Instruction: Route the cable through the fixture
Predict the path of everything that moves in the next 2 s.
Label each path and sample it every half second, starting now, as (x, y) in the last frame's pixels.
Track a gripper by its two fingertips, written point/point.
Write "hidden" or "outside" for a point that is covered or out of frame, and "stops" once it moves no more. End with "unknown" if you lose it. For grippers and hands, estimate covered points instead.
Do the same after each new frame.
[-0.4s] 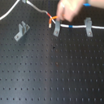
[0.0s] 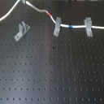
white cable with colored bands: (48, 14) (48, 14) (48, 14) (48, 15) (47, 16)
robot gripper: (24, 4)/(26, 3) (27, 20)/(28, 19) (25, 23)/(27, 22) (22, 23)/(24, 22) (20, 23)/(22, 22)

